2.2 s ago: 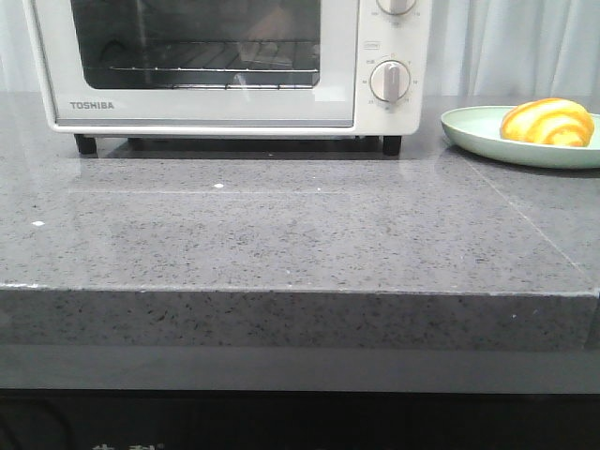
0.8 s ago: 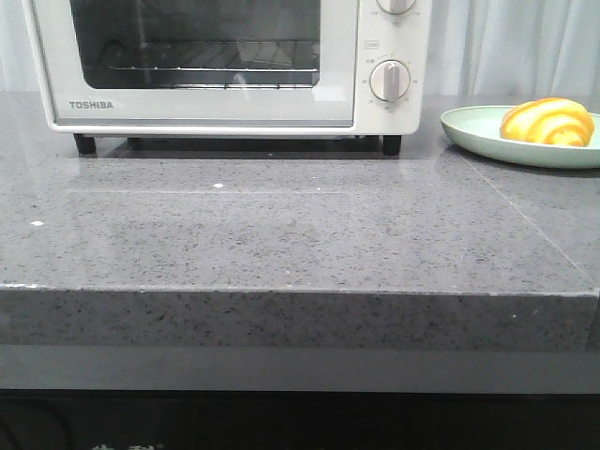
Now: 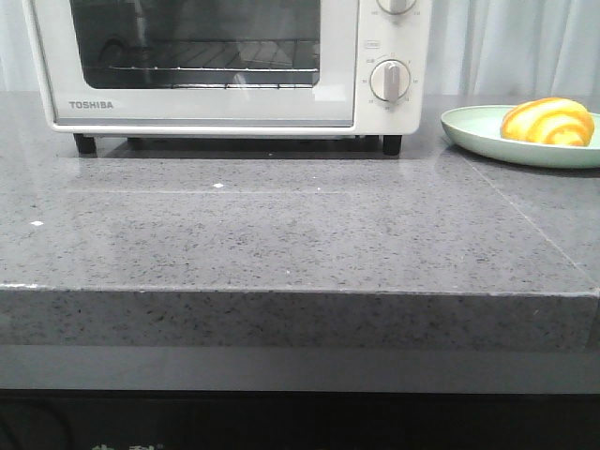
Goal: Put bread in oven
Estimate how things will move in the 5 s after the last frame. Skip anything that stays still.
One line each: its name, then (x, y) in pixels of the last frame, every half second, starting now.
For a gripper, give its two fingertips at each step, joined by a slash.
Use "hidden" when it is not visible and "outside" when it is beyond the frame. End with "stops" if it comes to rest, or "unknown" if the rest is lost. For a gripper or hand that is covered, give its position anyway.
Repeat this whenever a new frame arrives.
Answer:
oven door with glass window: (197, 47) (197, 47) (197, 47) (193, 51) (188, 57) (187, 107) (186, 157) stops
robot's right gripper: outside outside outside outside outside outside outside outside (593, 20)/outside (553, 71)/outside (531, 109)/(593, 132)

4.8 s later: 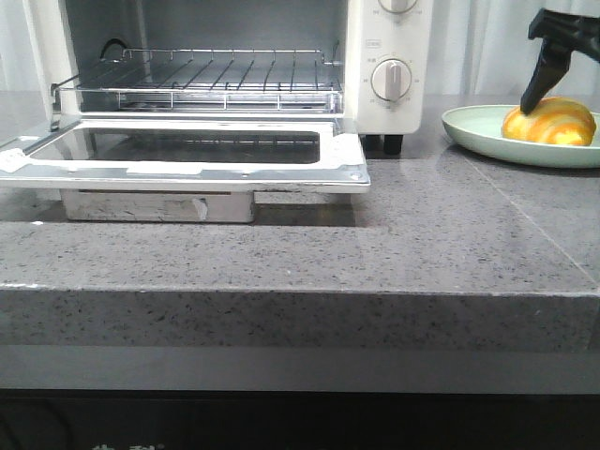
yellow croissant: (547, 123) (548, 122) (557, 66) (525, 26) (336, 45) (240, 43) (232, 27) (234, 35) (233, 57) stops
robot's right gripper: (535, 100)/(598, 122) (539, 111)/(582, 128) (557, 41)/outside outside (302, 14)/(356, 52) (222, 15)/(267, 50) outside/(267, 28) outside/(272, 29) outside/(278, 30) outside/(275, 5) outside

